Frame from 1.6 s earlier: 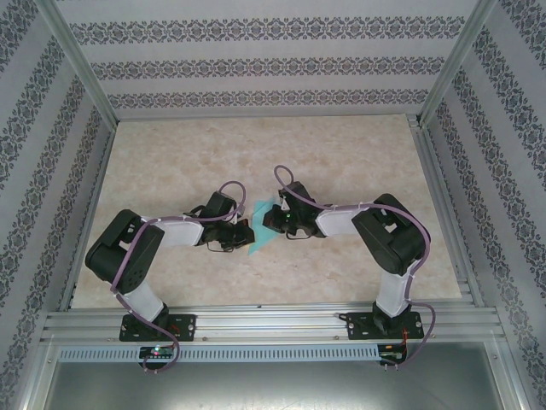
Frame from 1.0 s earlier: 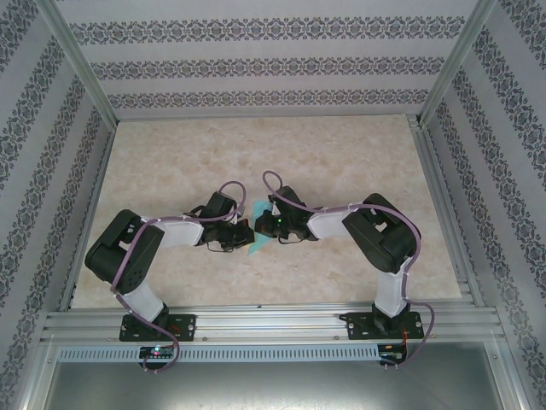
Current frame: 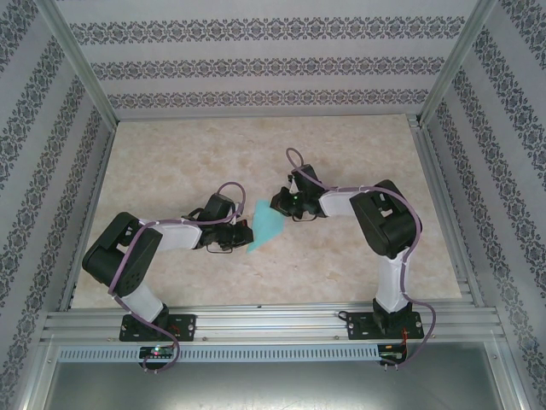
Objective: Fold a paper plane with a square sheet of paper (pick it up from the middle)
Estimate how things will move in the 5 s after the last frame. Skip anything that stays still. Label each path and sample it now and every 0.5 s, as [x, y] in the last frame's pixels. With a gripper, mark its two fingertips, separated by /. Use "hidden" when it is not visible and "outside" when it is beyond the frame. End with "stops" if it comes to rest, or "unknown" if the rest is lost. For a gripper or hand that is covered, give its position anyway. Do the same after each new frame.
robot's left gripper: [252, 241]/[252, 241] [251, 241]/[252, 241] [251, 241]/[252, 241] [251, 241]/[251, 241] [250, 241]/[251, 241] [250, 242]/[251, 241] [250, 242]/[250, 242] [248, 234]/[249, 234] [262, 229]/[264, 228] [258, 238]/[260, 237] [247, 252]/[249, 251]
robot's right gripper: [273, 206]/[274, 206] [284, 194]/[286, 195] [266, 205]/[267, 205] [266, 219]/[266, 219] [280, 201]/[281, 201] [271, 196]/[272, 197] [266, 214]/[267, 215] stops

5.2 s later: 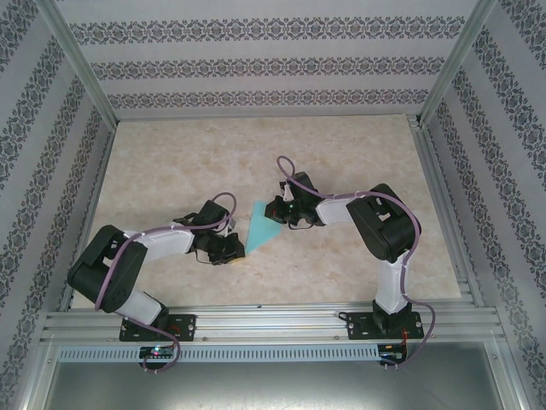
robot's left gripper: [242, 258]/[244, 257] [242, 247]/[246, 246] [251, 245]/[252, 245] [251, 246]/[251, 246] [250, 246]/[251, 246] [250, 245]/[251, 244] [250, 245]/[251, 244] [250, 244]/[251, 244] [250, 245]/[251, 245] [254, 252]/[259, 251] [244, 228]/[254, 226]
robot's right gripper: [267, 215]/[267, 215] [266, 215]/[267, 215] [266, 214]/[267, 215] [258, 224]/[259, 224] [262, 225]/[262, 225] [269, 211]/[270, 211] [256, 230]/[257, 231] [267, 216]/[268, 217] [289, 194]/[291, 195] [286, 202]/[294, 207] [277, 219]/[287, 225]

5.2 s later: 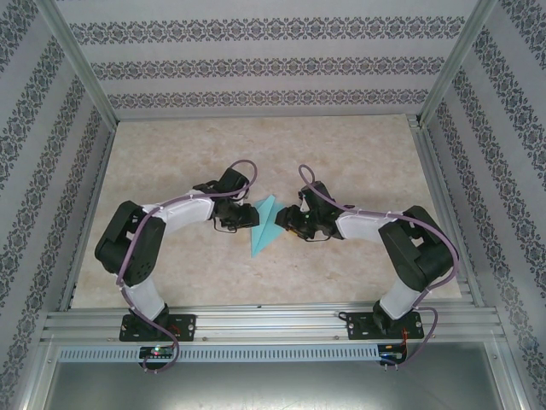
robot's right gripper: [277, 222]/[287, 229] [277, 225]/[285, 231] [274, 224]/[282, 229] [268, 219]/[276, 225] [275, 221]/[284, 227] [271, 224]/[280, 229] [263, 219]/[272, 225] [259, 206]/[268, 212] [256, 205]/[265, 209] [260, 203]/[267, 207] [261, 206]/[263, 207]

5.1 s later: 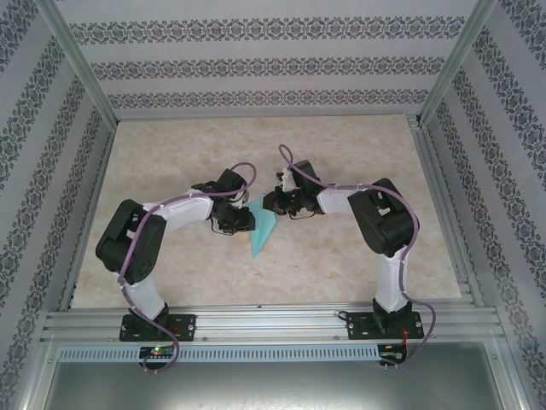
turquoise folded paper: [261, 223] [284, 202] [311, 215] [279, 225] [272, 224] [272, 224] [265, 232] [260, 237] stops
robot's left gripper: [247, 230]/[253, 229] [221, 220]/[231, 218] [190, 220]/[203, 214] [179, 224]/[197, 215] [205, 234]/[220, 223] [215, 238]/[232, 227] [219, 232]/[236, 222] [222, 234]/[240, 224] [229, 237]/[246, 226] [230, 237]/[247, 226] [234, 239]/[252, 228]
robot's right gripper: [261, 207]/[262, 207] [281, 185]/[282, 185] [294, 194]/[296, 193] [239, 223]/[257, 215] [270, 201]/[277, 204] [261, 206]/[267, 208] [268, 211]/[273, 215] [268, 209]/[274, 215] [260, 227]/[260, 227] [263, 245]/[264, 245] [268, 242]/[270, 242]

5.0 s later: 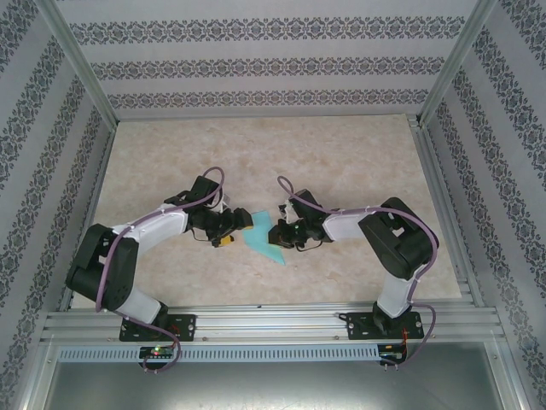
robot's left gripper: [234, 239]/[252, 228] [241, 239]/[257, 228] [244, 236]/[258, 225] [250, 230]/[260, 222] [256, 225]/[258, 224] [256, 218]/[257, 218] [255, 220]/[256, 220] [255, 221]/[255, 220] [255, 221]/[255, 220] [237, 222]/[251, 212] [237, 229]/[253, 217]
robot's right gripper: [268, 242]/[270, 242] [267, 240]/[269, 242] [267, 240]/[269, 242] [267, 240]/[269, 241] [266, 237]/[269, 240] [270, 225]/[278, 224] [266, 254]/[275, 245] [266, 249]/[271, 242] [268, 245]/[270, 243] [269, 245]/[269, 245] [264, 245]/[265, 244]

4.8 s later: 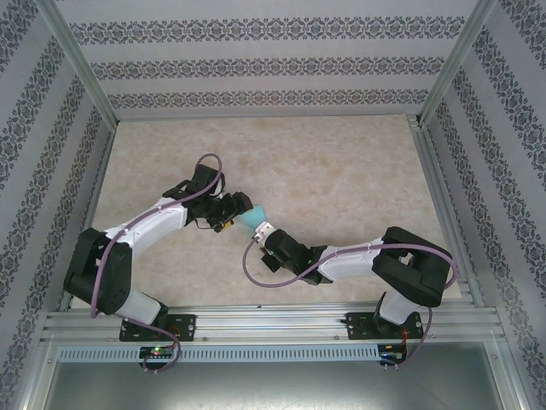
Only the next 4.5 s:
robot's left gripper: [234, 222]/[251, 210] [246, 225]/[252, 221] [250, 221]/[250, 221] [250, 222]/[251, 222] [242, 225]/[251, 219] [219, 219]/[234, 210] [221, 224]/[235, 215] [224, 227]/[239, 218] [234, 226]/[251, 213] [240, 225]/[251, 217]

